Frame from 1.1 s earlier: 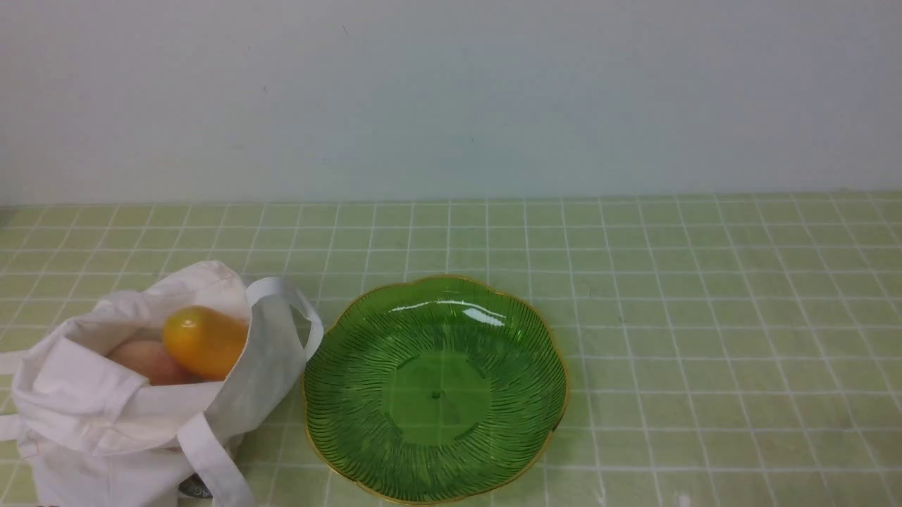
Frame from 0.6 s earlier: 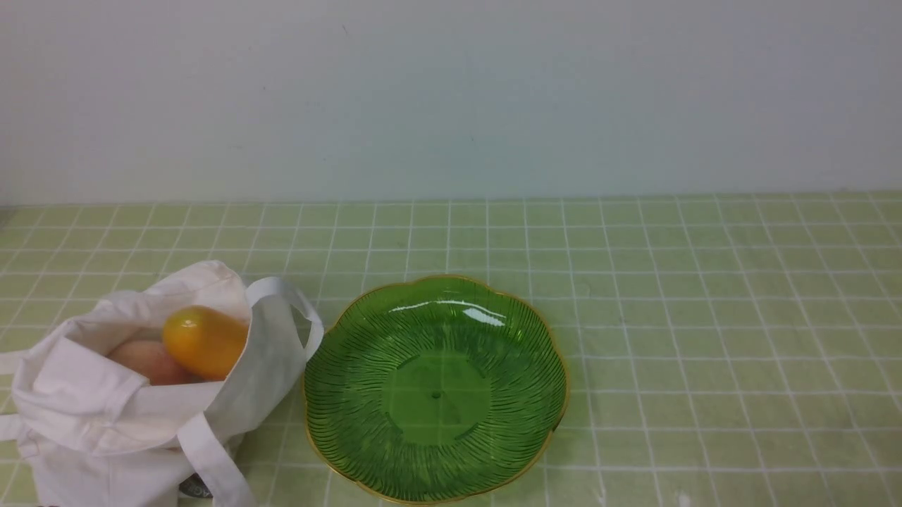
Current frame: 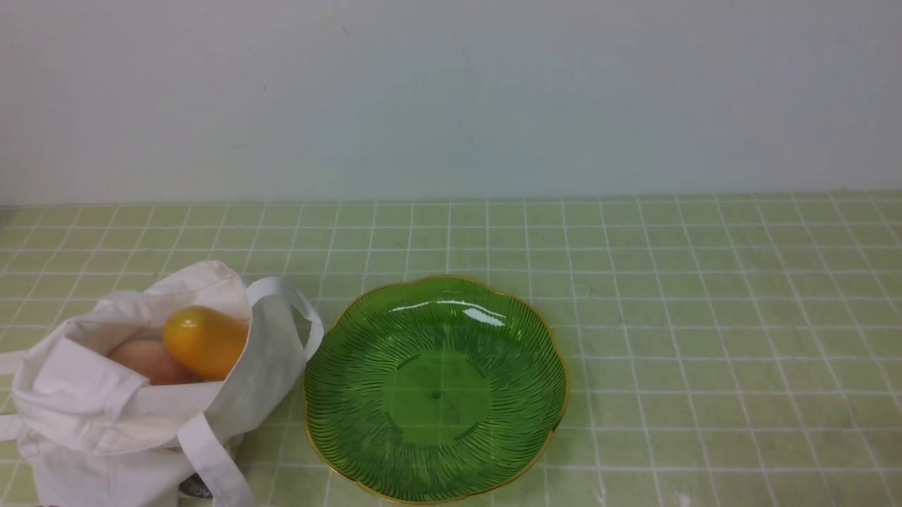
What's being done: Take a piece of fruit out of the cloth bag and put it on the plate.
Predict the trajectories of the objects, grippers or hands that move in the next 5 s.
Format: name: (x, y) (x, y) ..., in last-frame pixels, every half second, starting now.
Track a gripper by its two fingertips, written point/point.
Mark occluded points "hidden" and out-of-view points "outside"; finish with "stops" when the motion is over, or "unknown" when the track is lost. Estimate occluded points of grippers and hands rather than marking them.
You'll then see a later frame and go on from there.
orange mango: (213, 344) (213, 344) (213, 344) (213, 344) (213, 344) (213, 344) (175, 303) (136, 259) (96, 216) (372, 298) (442, 367)
robot's left gripper: outside outside outside (59, 455)/(59, 455) (125, 385)/(125, 385) (128, 321)/(159, 320) (148, 314)/(219, 326) (170, 330)/(224, 341) (37, 198)/(113, 214) (323, 282)/(381, 284) (398, 342)/(463, 343)

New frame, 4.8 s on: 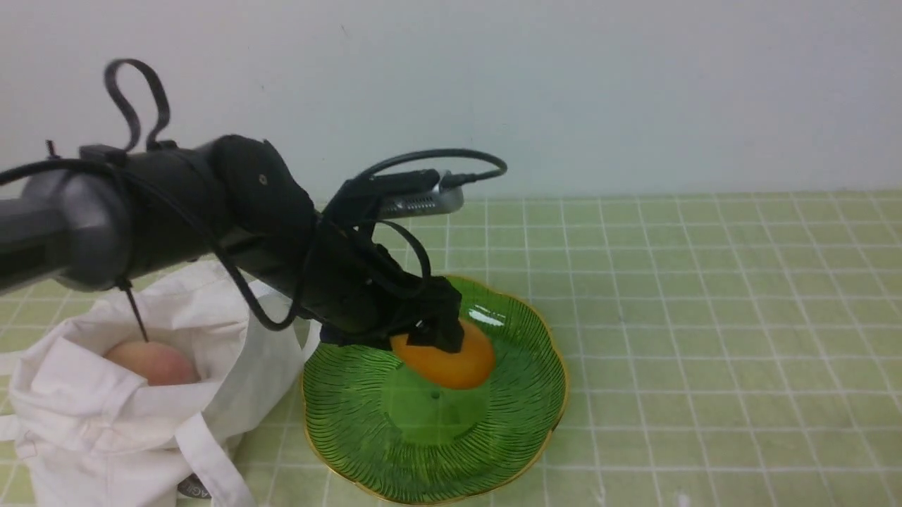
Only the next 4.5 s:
orange mango: (441, 349) (444, 401) (435, 390) (427, 406) (428, 397) (430, 397) (427, 403) stops
robot's left gripper: (401, 341)/(454, 343) (404, 303)/(472, 306) (332, 218)/(335, 219) (233, 421)/(233, 421) (158, 489)/(158, 489) (145, 491)/(145, 491) outside outside stops

